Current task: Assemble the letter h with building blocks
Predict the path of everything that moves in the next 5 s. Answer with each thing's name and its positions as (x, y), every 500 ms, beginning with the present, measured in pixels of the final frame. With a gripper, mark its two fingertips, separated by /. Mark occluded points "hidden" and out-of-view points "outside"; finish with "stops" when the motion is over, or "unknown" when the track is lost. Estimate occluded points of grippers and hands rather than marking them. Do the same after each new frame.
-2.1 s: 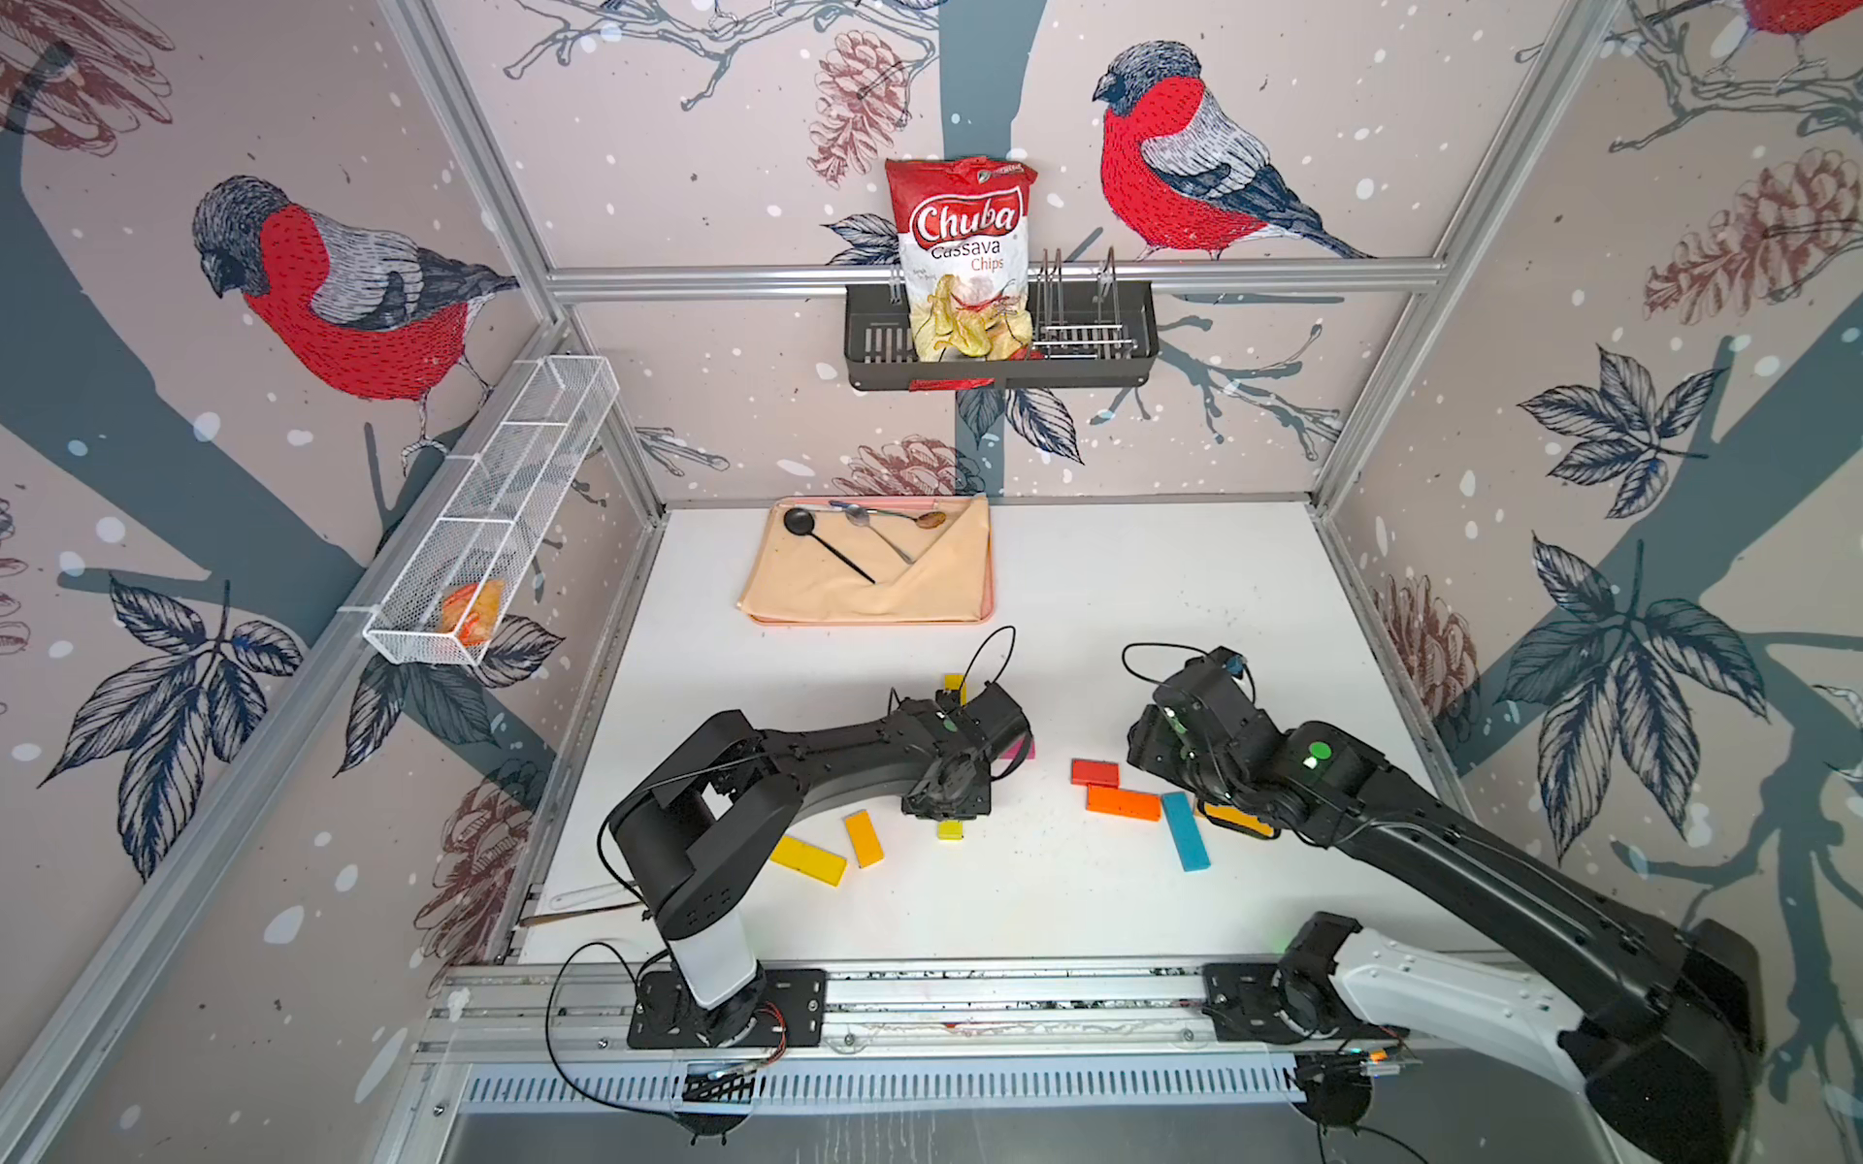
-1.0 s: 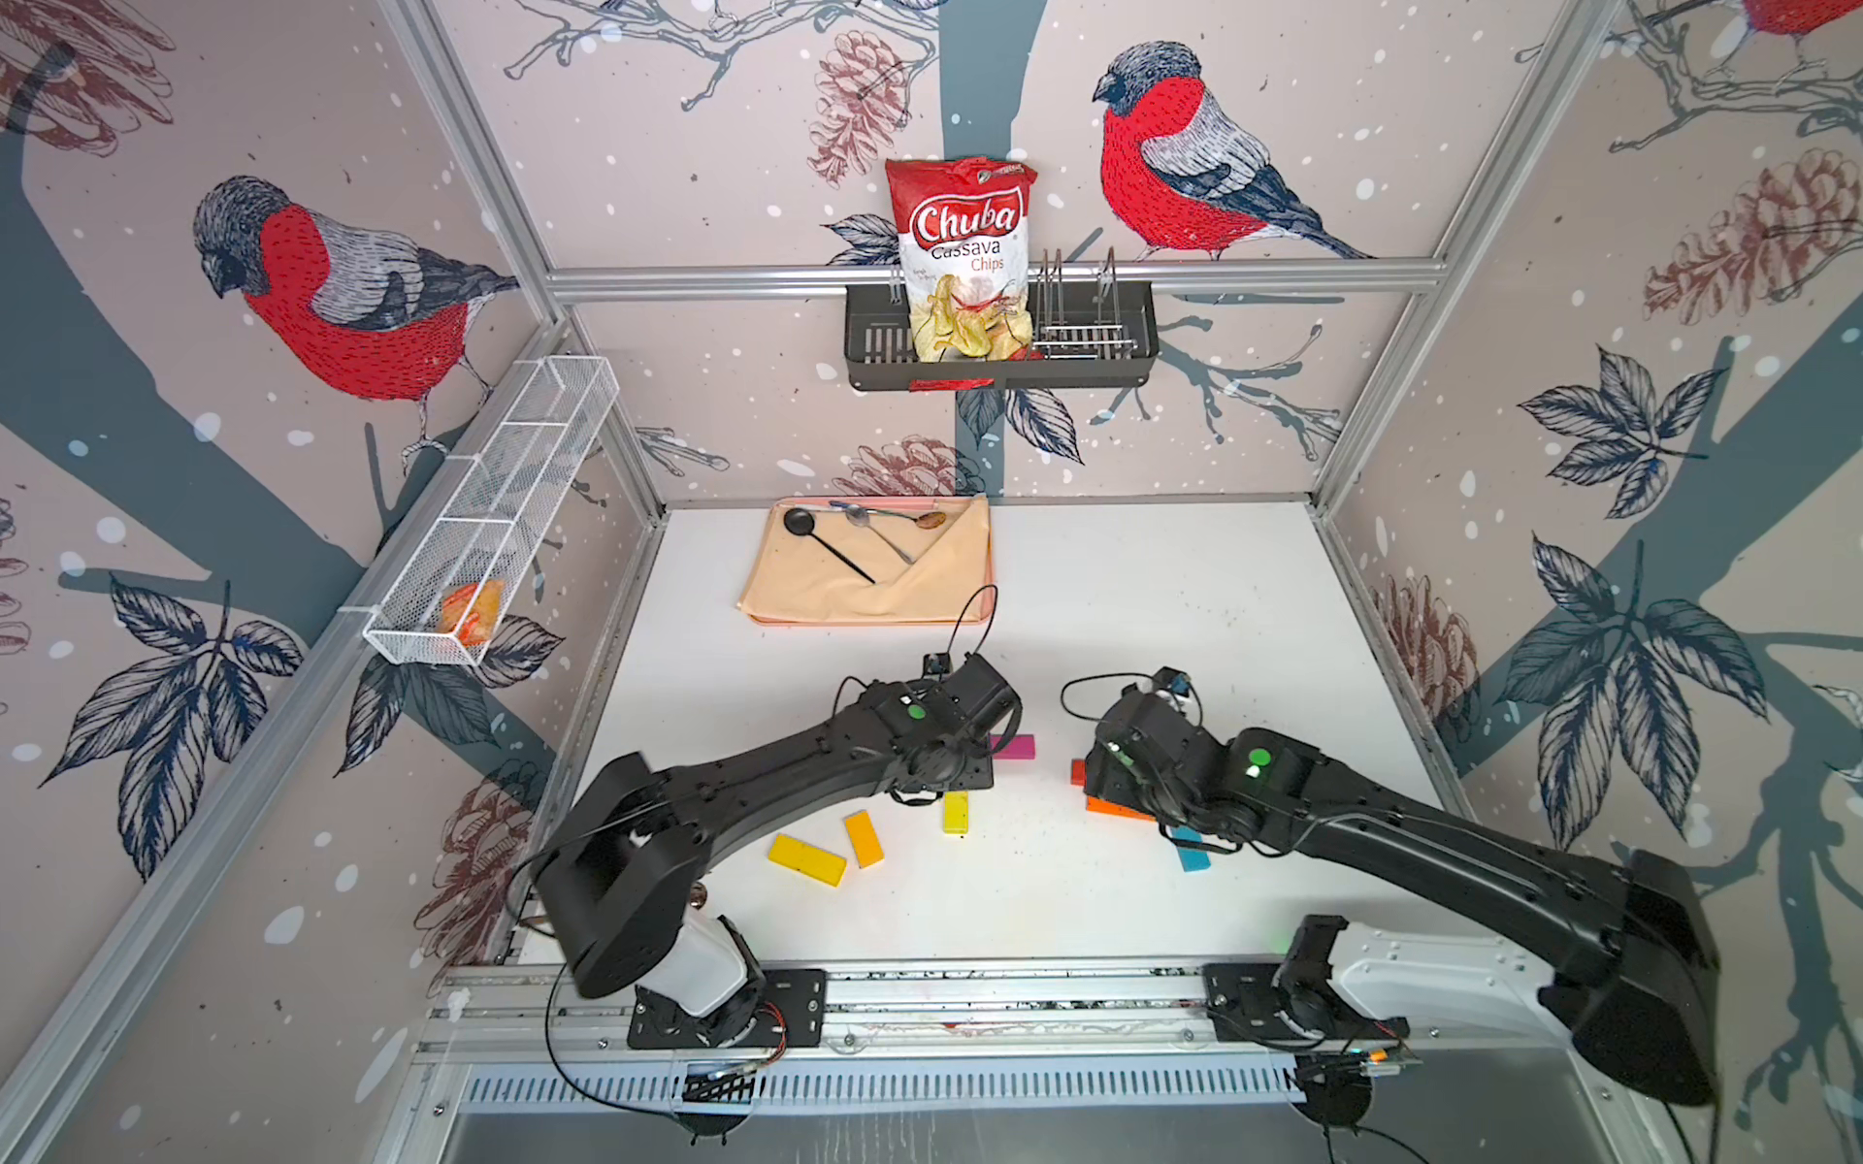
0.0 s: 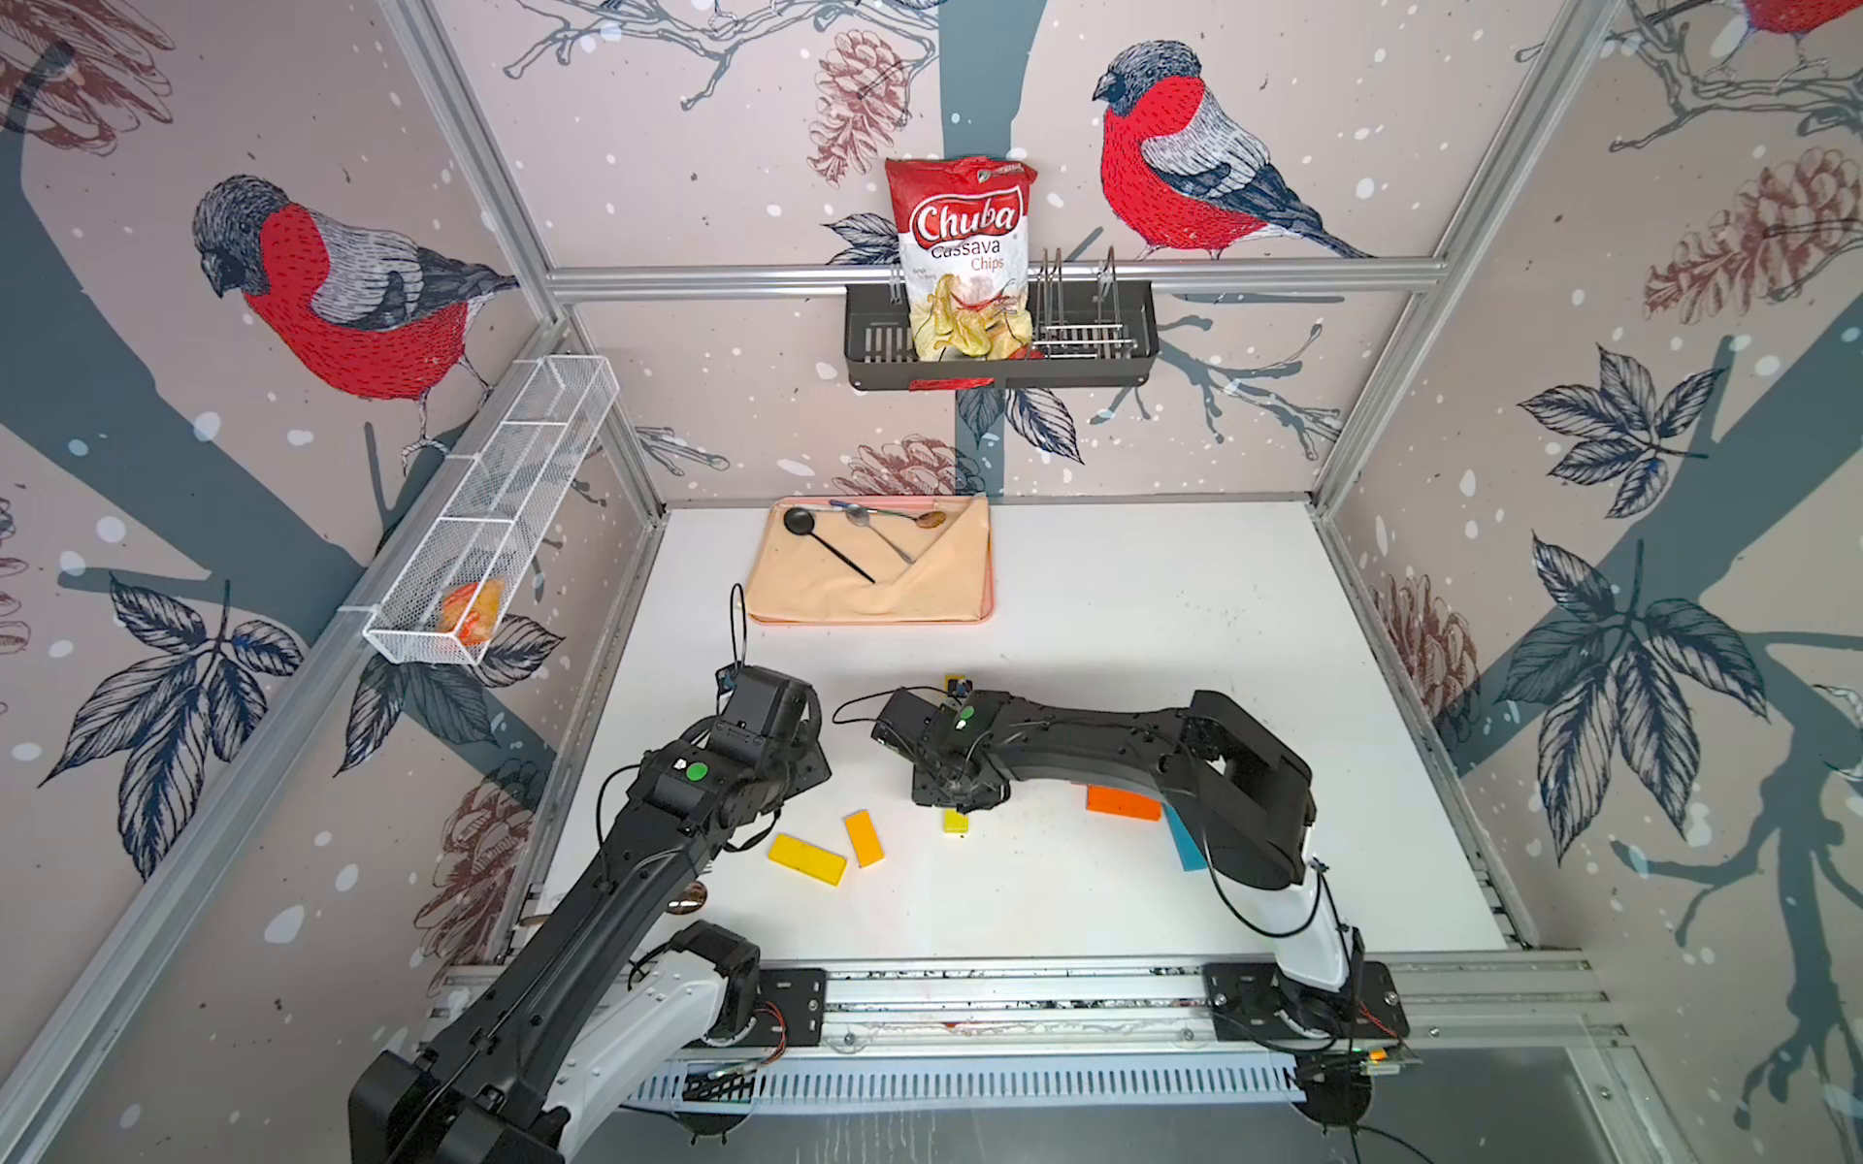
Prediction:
golden-yellow long block: (809, 858) (809, 858) (809, 858) (809, 858) (809, 858) (809, 858) (810, 858) (815, 858) (820, 841) (861, 788) (961, 812)
robot's left gripper: (772, 771)/(814, 751) (773, 770)/(815, 751) (774, 770)/(815, 751) (775, 769)/(816, 750) (776, 777)/(820, 757) (778, 858)/(819, 832) (790, 872)/(832, 837) (801, 854)/(824, 839) (805, 830)/(822, 820) (869, 757)/(889, 752) (1007, 808)/(1026, 809)
robot's right gripper: (930, 787)/(965, 789) (938, 784)/(966, 786) (940, 782)/(964, 784) (937, 780)/(963, 782) (918, 777)/(969, 779) (965, 742)/(1022, 748) (1029, 745)/(1087, 755) (1066, 724)/(1120, 741) (1110, 713)/(1164, 736) (1139, 698)/(1192, 728) (1164, 713)/(1217, 745)

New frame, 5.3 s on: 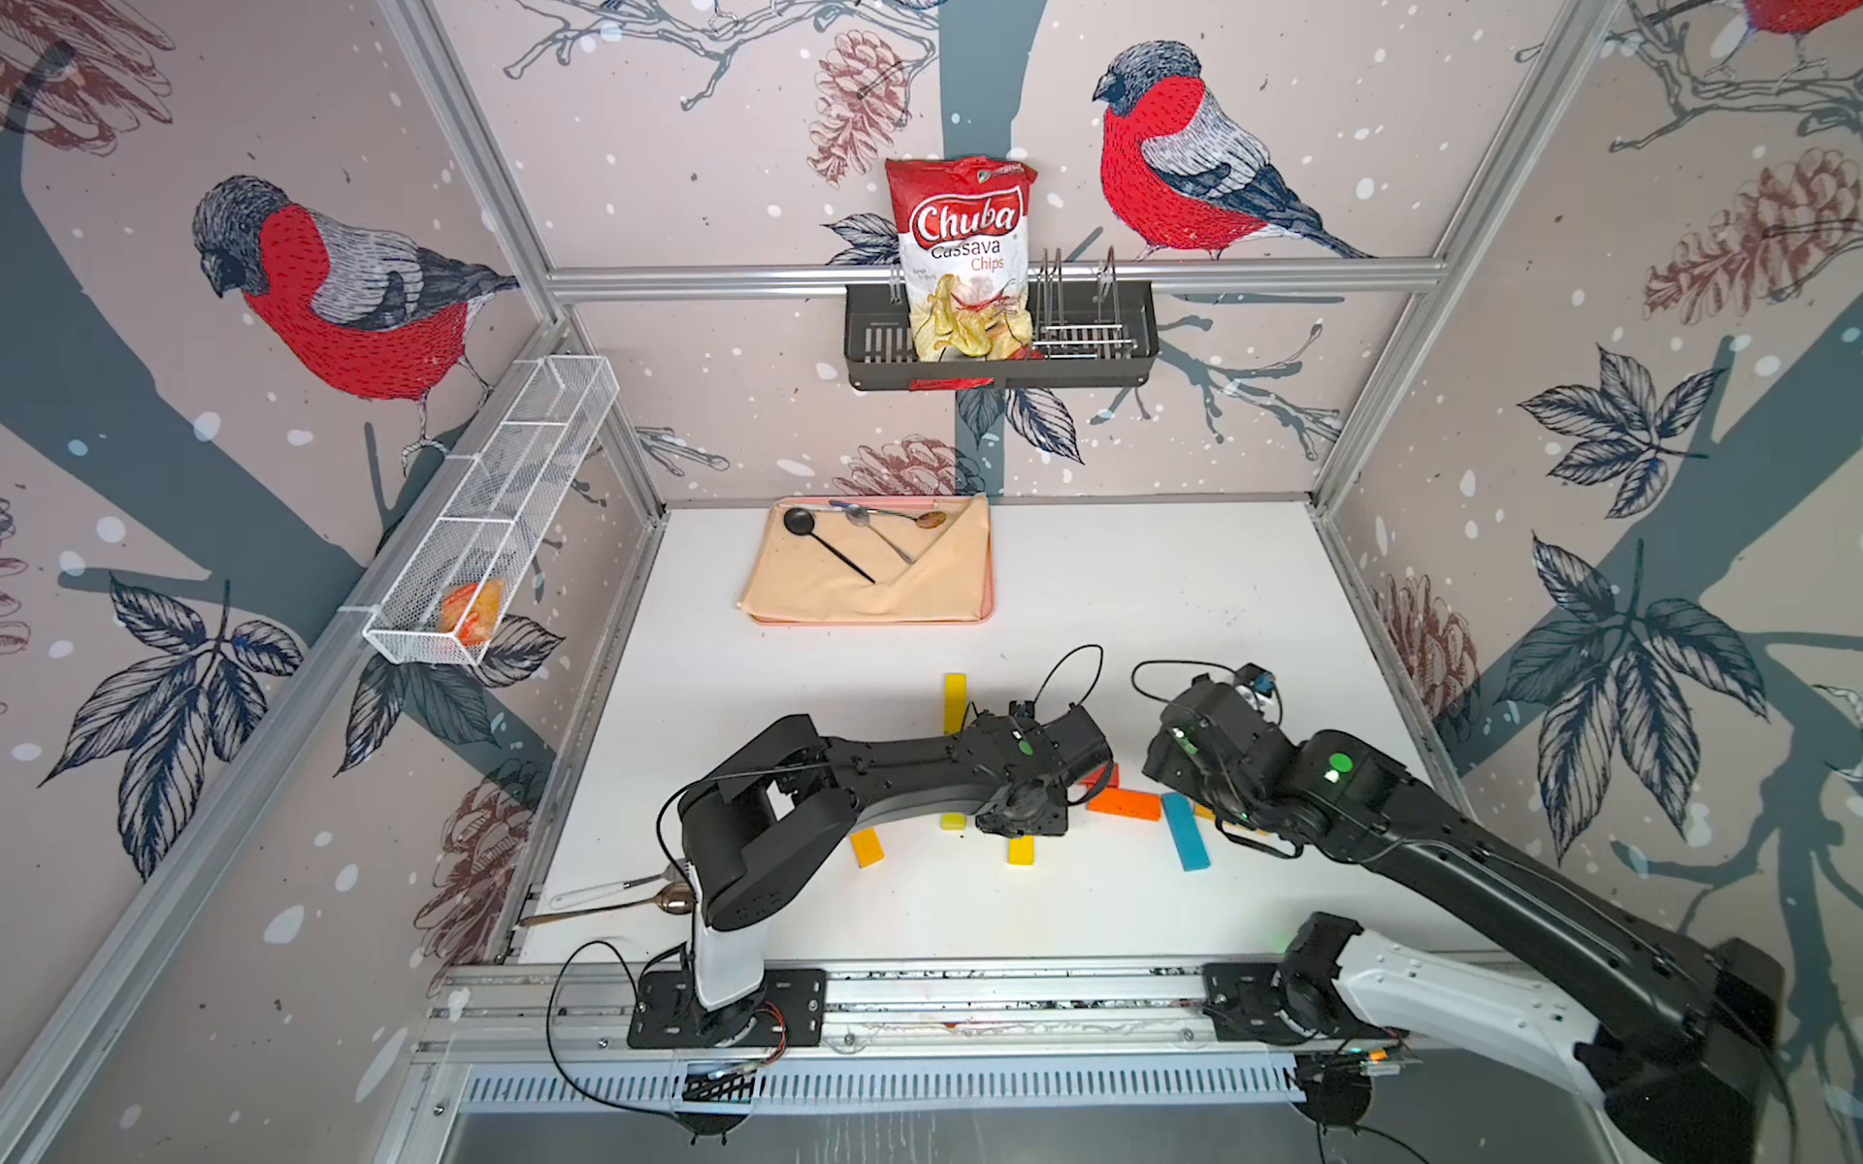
robot's left gripper: (1009, 815)/(1048, 816) (923, 736)/(978, 728) (851, 722)/(904, 711) (837, 730)/(889, 717) (831, 735)/(882, 722) (829, 741)/(879, 727) stops
robot's right gripper: (1151, 746)/(1211, 777) (1100, 758)/(1164, 787) (1004, 817)/(1052, 820) (1019, 811)/(1041, 812) (1011, 803)/(1033, 803) stops

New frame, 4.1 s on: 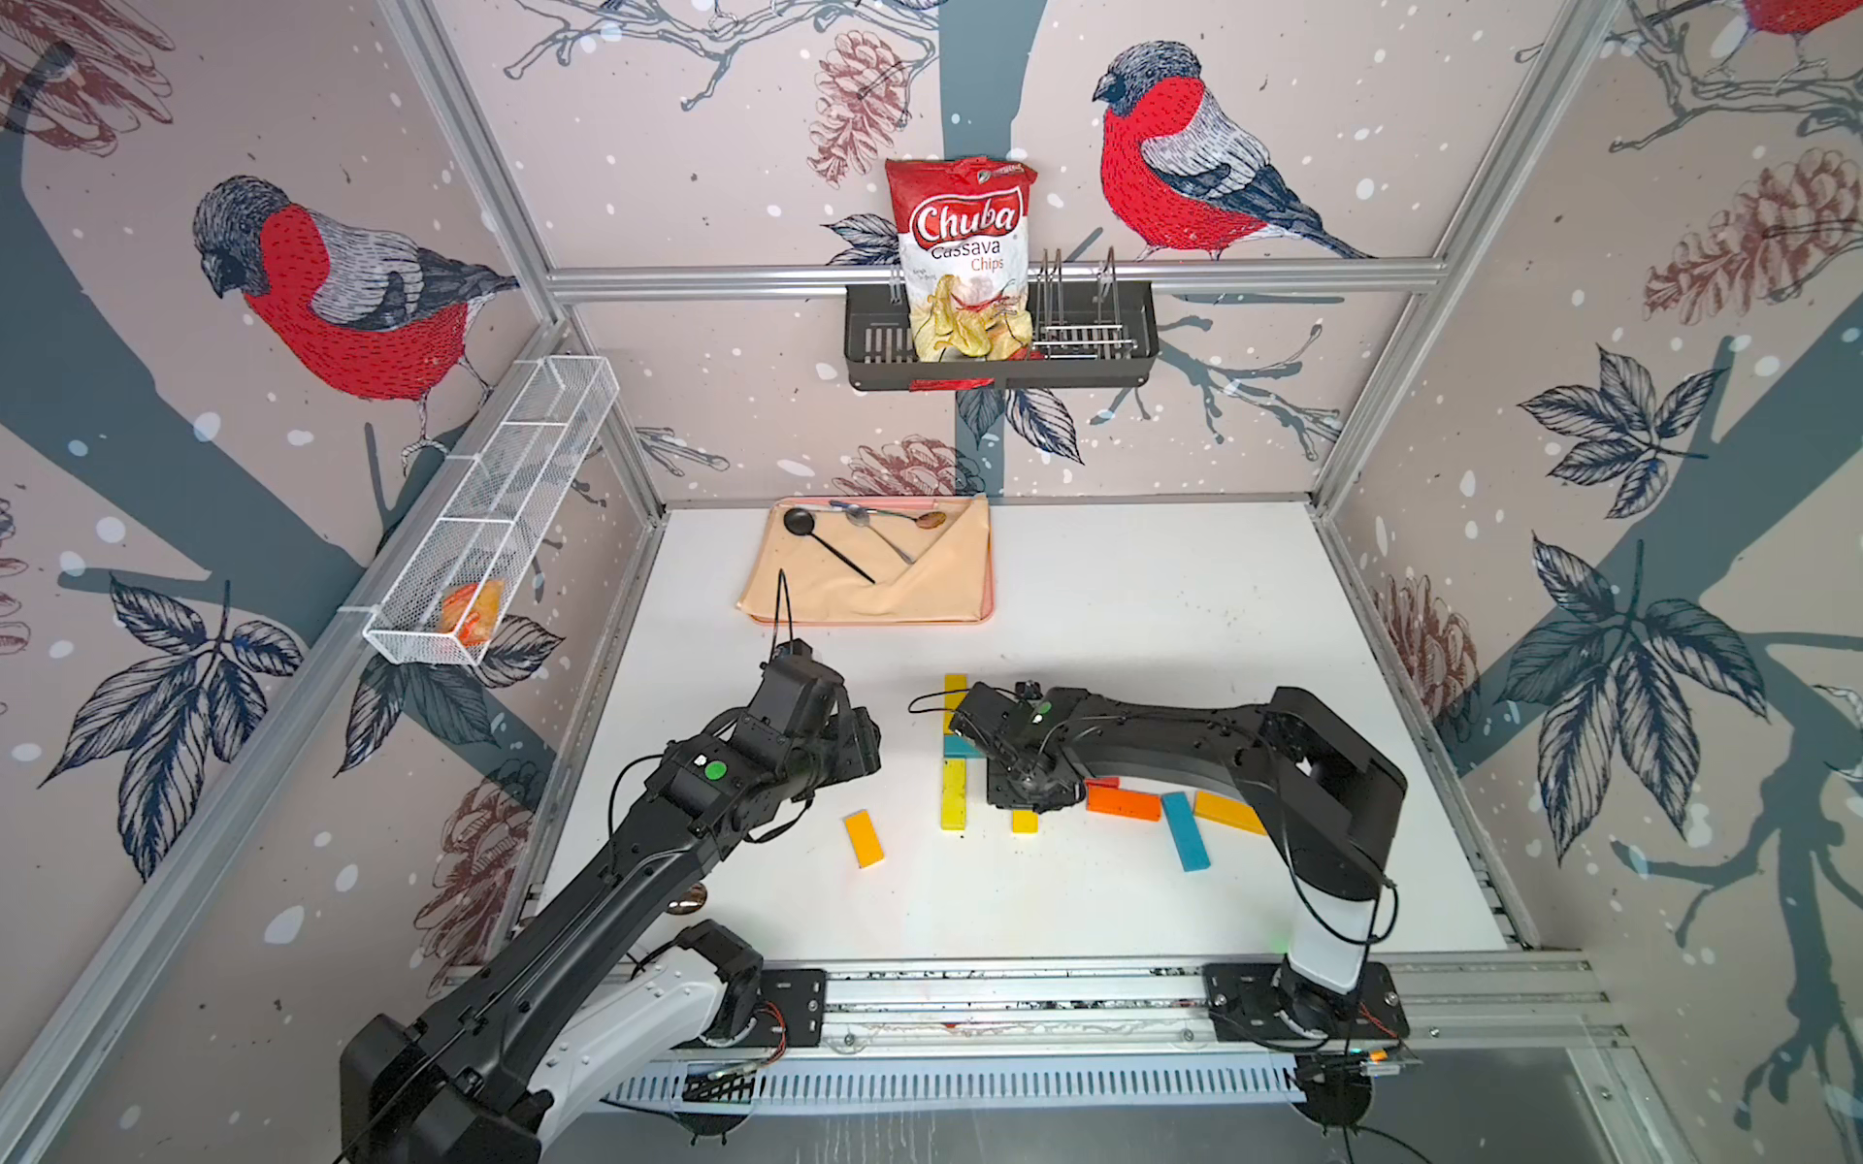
red short block: (1095, 771) (1095, 771) (1095, 771) (1095, 771) (1095, 771) (1095, 771) hidden hidden (1144, 777) hidden hidden
robot's left gripper: (827, 746)/(876, 733) (827, 747)/(876, 734) (825, 750)/(875, 737) (825, 751)/(874, 738) (824, 753)/(873, 740) (824, 754)/(873, 740) (816, 795)/(865, 777) (825, 802)/(872, 780) (820, 791)/(868, 770) stops
robot's right gripper: (1009, 792)/(1034, 792) (1012, 788)/(1037, 790) (1007, 789)/(1033, 790) (1006, 789)/(1033, 790) (1007, 789)/(1033, 791) (990, 788)/(1035, 790) (999, 749)/(1064, 755) (1073, 788)/(1147, 790) (1095, 764)/(1161, 774) (1105, 763)/(1182, 769) (1101, 811)/(1176, 810)

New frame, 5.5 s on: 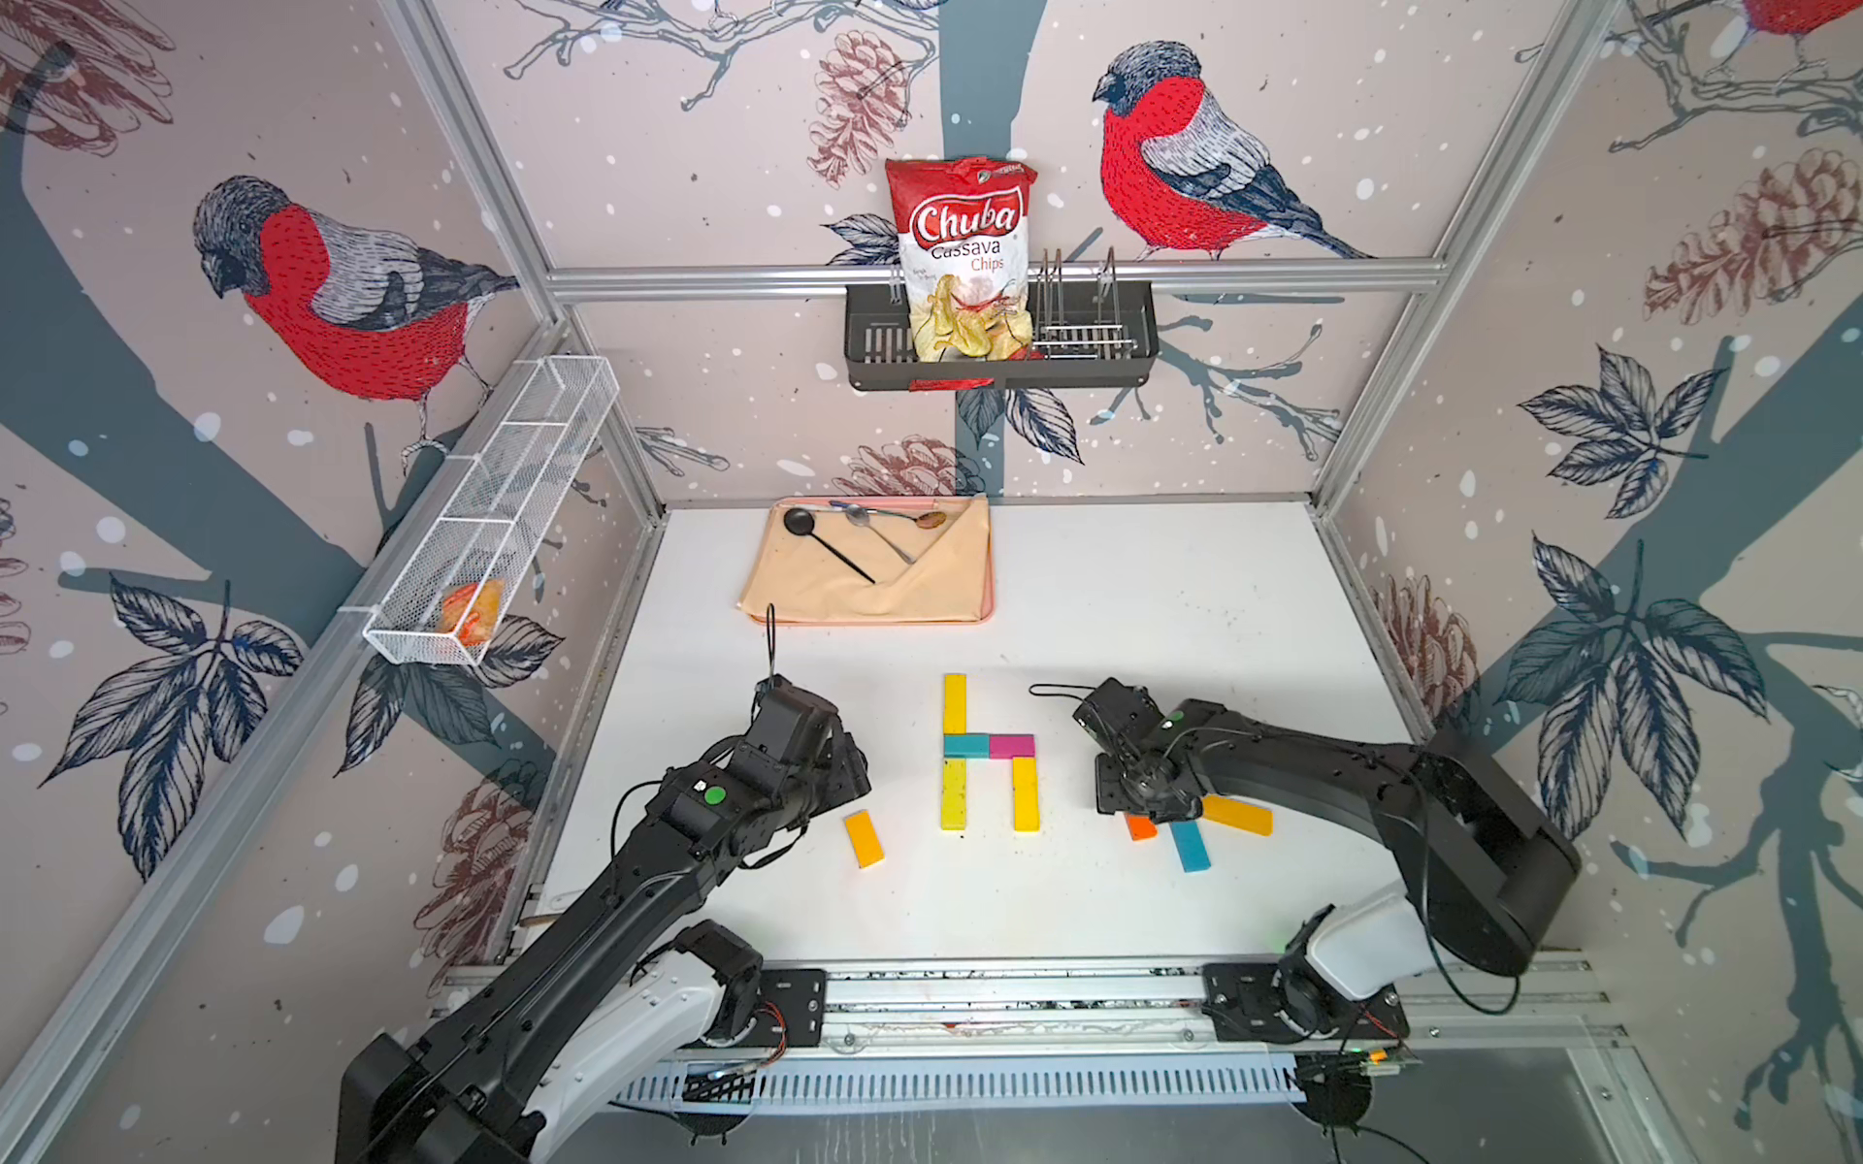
dark orange long block: (1135, 806) (1109, 747) (1091, 717) (1086, 710) (1086, 710) (1086, 710) (1086, 710) (1086, 710) (1086, 710) (1086, 710) hidden
robot's right gripper: (1106, 797)/(1149, 798) (1101, 759)/(1119, 761) (1075, 712)/(1094, 712) (1070, 708)/(1099, 708) (1063, 704)/(1103, 707) (1134, 733)/(1204, 754) (1144, 769)/(1204, 790) (1098, 775)/(1140, 777) (1082, 765)/(1123, 764) (1078, 760)/(1119, 759) (1071, 753)/(1119, 752)

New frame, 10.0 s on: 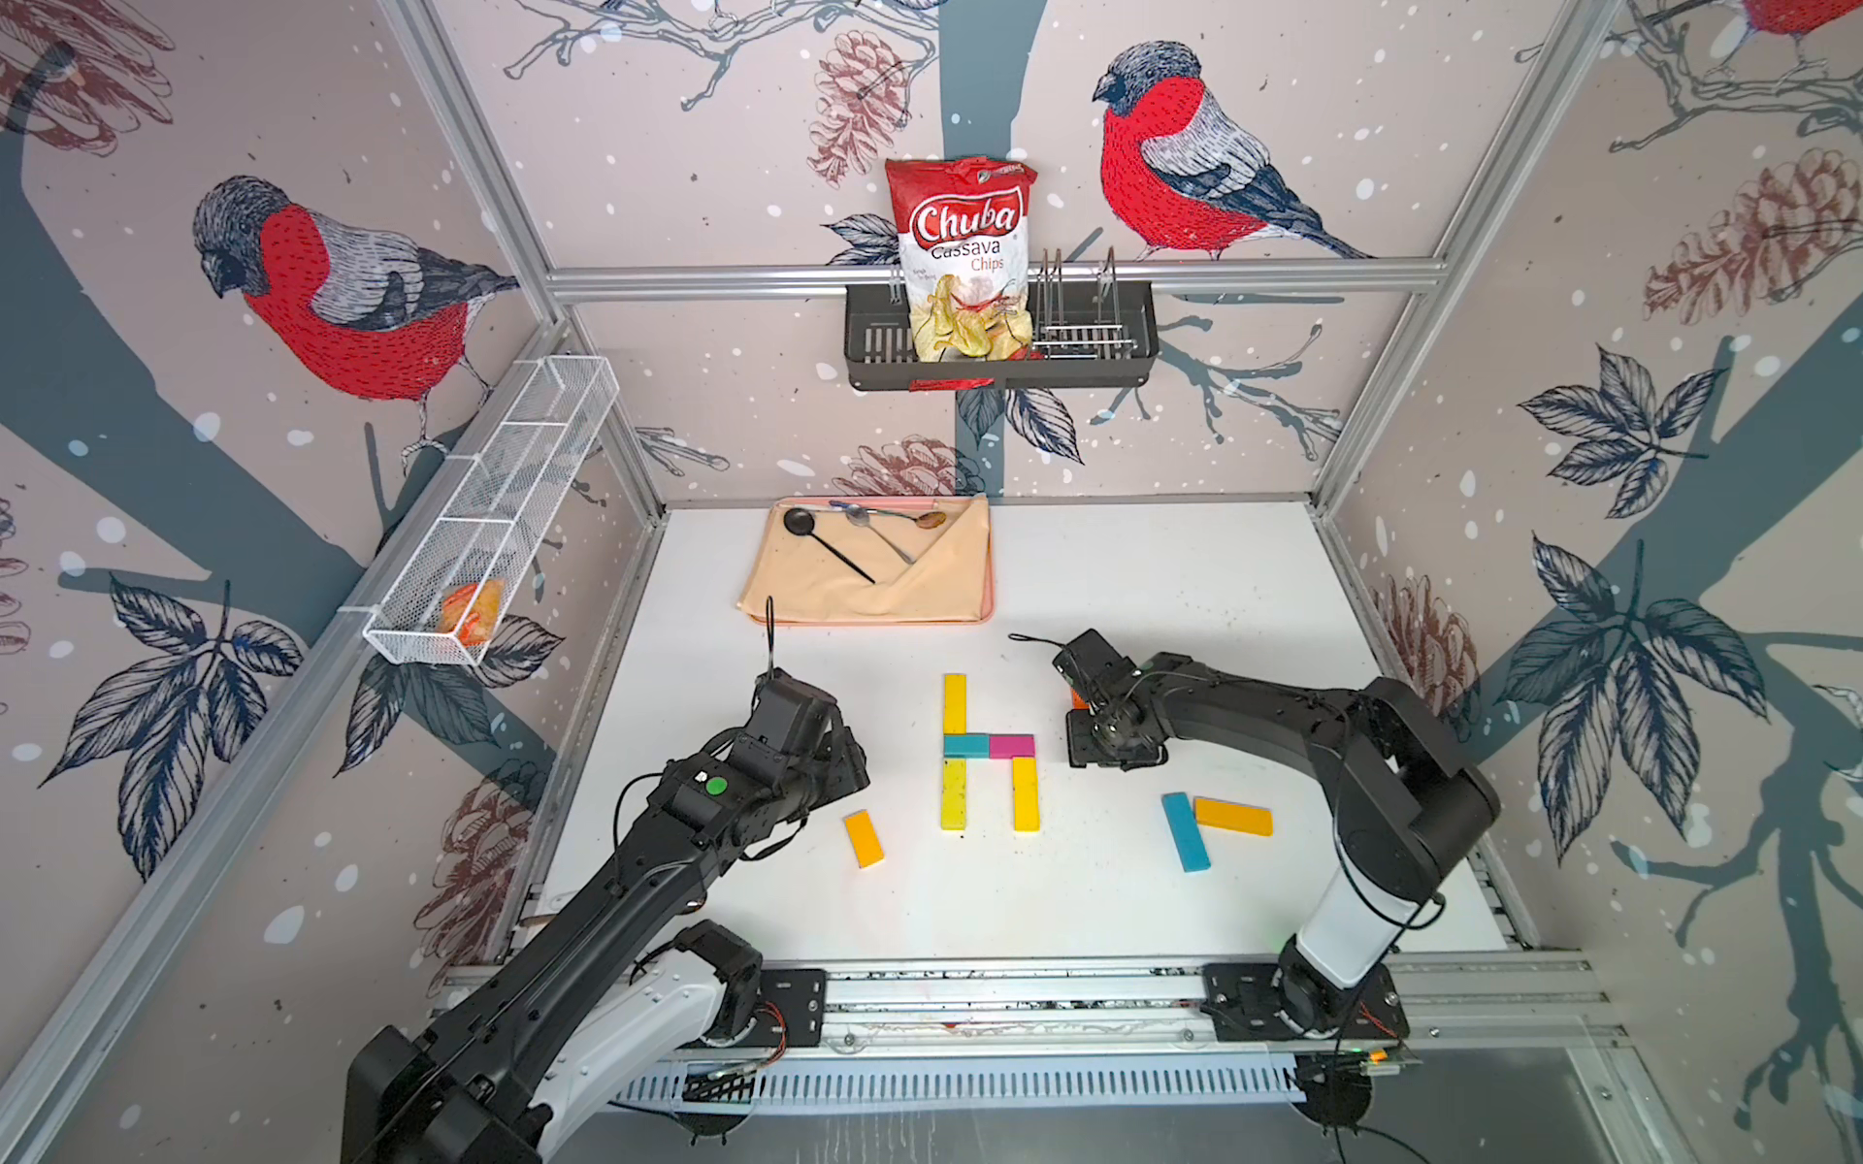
light orange short block: (865, 838) (865, 838) (864, 838) (860, 840) (857, 841) (940, 796) (1022, 785) (1074, 813) (1106, 828) (1111, 829) (1126, 827)
amber long block: (1234, 818) (1234, 818) (1234, 818) (1234, 818) (1234, 818) (1234, 818) hidden hidden hidden hidden (1298, 835)
robot's left gripper: (813, 776)/(861, 756) (813, 776)/(861, 756) (832, 837)/(878, 819) (839, 848)/(876, 833) (846, 841)/(858, 838) (912, 760)/(931, 758) (1020, 770)/(1038, 772) (1076, 800)/(1094, 803) (1089, 796)/(1134, 804) (889, 713)/(937, 702) (898, 739)/(947, 727)
robot's right gripper: (1077, 752)/(1119, 751) (1068, 740)/(1132, 740) (1069, 718)/(1139, 721) (1089, 728)/(1158, 735) (1101, 723)/(1169, 733) (1154, 739)/(1220, 761) (1136, 805)/(1177, 822) (1171, 789)/(1212, 817) (1162, 790)/(1220, 821) (1087, 829)/(1147, 836) (1134, 796)/(1190, 813)

